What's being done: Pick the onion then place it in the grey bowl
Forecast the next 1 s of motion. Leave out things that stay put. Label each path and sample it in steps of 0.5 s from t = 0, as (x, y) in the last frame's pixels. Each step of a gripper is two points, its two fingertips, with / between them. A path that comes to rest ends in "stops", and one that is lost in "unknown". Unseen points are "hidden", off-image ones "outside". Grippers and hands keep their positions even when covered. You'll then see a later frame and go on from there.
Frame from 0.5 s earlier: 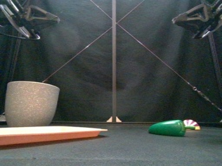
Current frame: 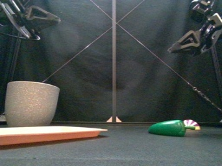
right gripper: (169, 50)/(169, 52) (179, 82)/(178, 89) (189, 117)/(188, 118)

